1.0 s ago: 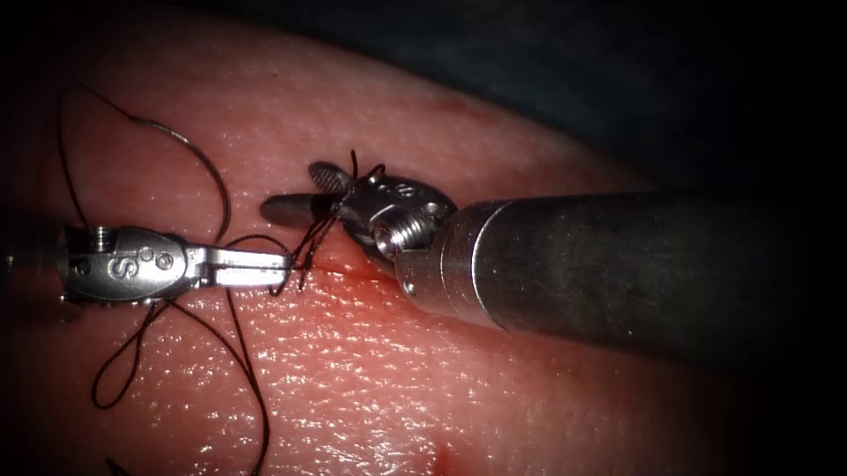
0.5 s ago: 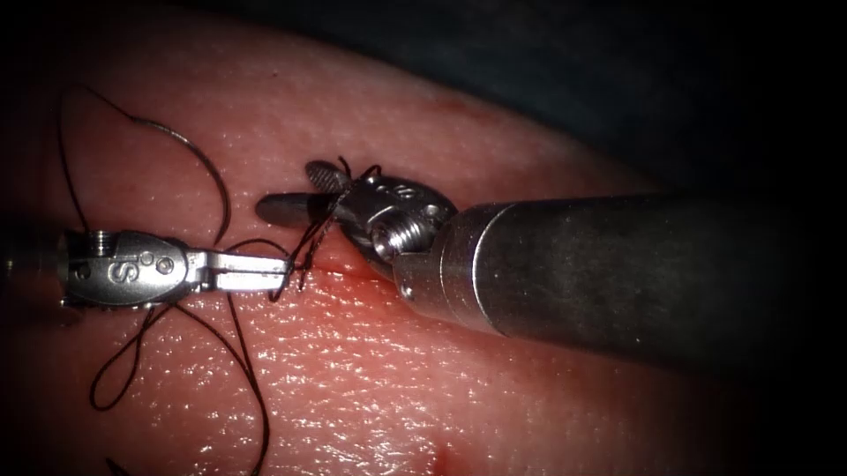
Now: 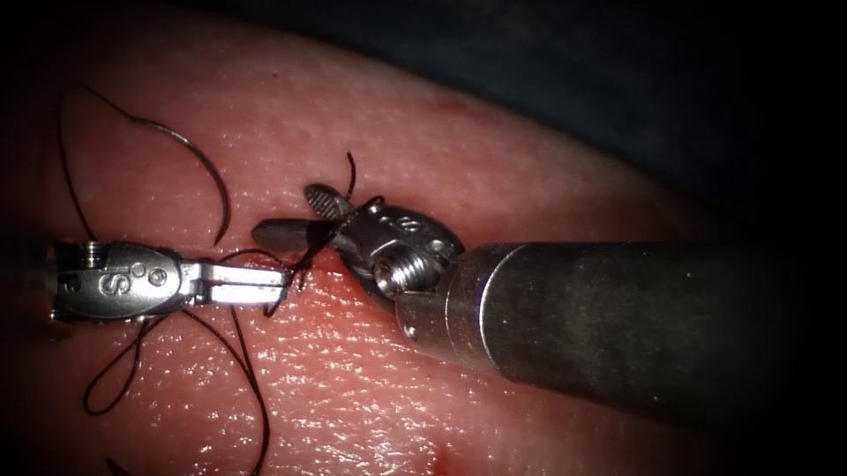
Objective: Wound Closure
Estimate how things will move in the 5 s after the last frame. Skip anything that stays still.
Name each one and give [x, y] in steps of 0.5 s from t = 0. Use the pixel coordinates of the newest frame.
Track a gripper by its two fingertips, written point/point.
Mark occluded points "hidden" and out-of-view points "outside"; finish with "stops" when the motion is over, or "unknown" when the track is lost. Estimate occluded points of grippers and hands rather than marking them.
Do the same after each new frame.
black suture thread: [212, 299] [212, 301] [214, 301] [217, 299] [218, 298] [219, 296] [218, 290] [214, 278] [212, 260] [205, 248] [204, 237]
left gripper: [286, 279]/[285, 295] [290, 283]/[289, 299] [300, 282]/[299, 298] [311, 279]/[310, 295] [317, 276]/[315, 291] [315, 271]/[314, 287] [309, 251]/[308, 267] [294, 209]/[292, 223] [313, 122]/[311, 135] [338, 48]/[338, 61] outside
right gripper: [254, 233]/[308, 189] [279, 242]/[336, 199] [295, 227]/[352, 189] [307, 208]/[366, 173] [313, 191]/[372, 160] [315, 174]/[364, 151] [328, 160]/[355, 149] [339, 160]/[353, 153] [328, 189]/[342, 182] [316, 224]/[330, 217] [301, 260]/[315, 251]

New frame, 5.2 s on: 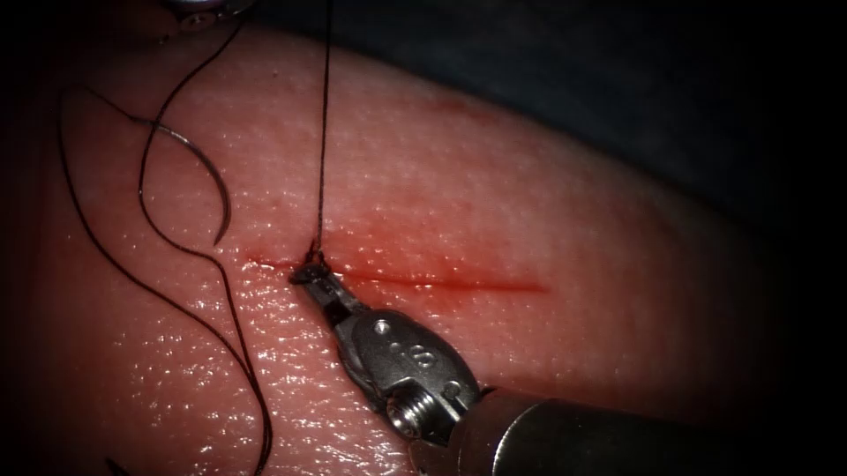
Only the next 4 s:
black suture thread: [206, 233] [216, 235] [218, 237] [218, 240] [217, 242] [216, 242] [215, 244] [213, 247] [211, 251]
right gripper: [295, 274]/[310, 264] [269, 296]/[283, 285] [261, 312]/[275, 302] [257, 326]/[272, 318] [254, 336]/[268, 328] [252, 337]/[266, 329] [229, 373]/[238, 361] [240, 376]/[265, 350] [261, 369]/[308, 327]

